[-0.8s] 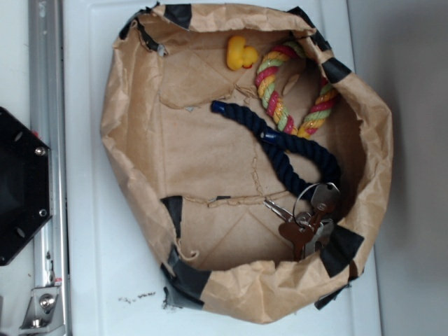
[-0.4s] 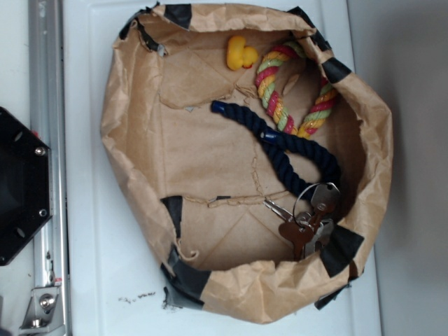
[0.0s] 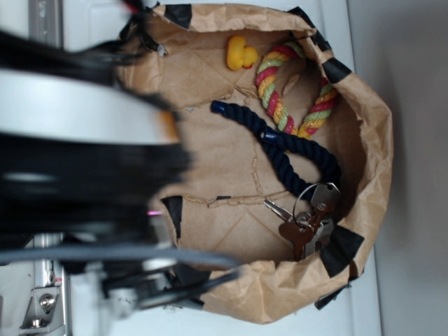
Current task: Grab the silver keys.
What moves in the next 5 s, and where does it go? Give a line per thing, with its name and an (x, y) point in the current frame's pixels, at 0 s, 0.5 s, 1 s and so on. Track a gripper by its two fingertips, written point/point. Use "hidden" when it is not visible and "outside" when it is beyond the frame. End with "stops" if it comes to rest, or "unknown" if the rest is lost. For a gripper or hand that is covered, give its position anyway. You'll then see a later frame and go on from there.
dark blue rope: (288, 149) (288, 149) (288, 149) (288, 149) (288, 149) (288, 149) (288, 149) (288, 149) (288, 149) (294, 150) (302, 153)
robot's right gripper: (107, 131)/(130, 232) (184, 106)/(229, 183) (202, 117)/(249, 179) (203, 118)/(249, 180) (226, 113)/(262, 169) (228, 105)/(256, 156) (244, 139)/(273, 191) (261, 163)/(290, 215) (271, 166)/(302, 218) (279, 168)/(311, 219) (293, 184)/(325, 233)

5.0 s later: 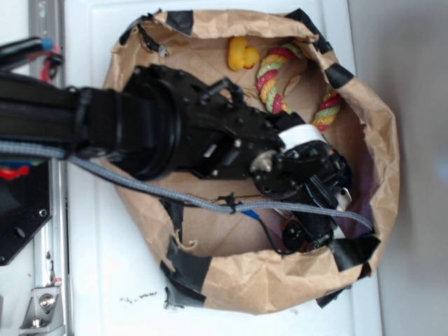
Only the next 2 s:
silver keys: (316, 220) (291, 200) (266, 181) (261, 175) (268, 179)
dark blue rope: (302, 153) (308, 154) (314, 156) stops
robot's right gripper: (293, 184)/(325, 233) (309, 189)/(328, 217) (279, 169)/(289, 185) (205, 117)/(217, 132) (230, 134)/(243, 150)

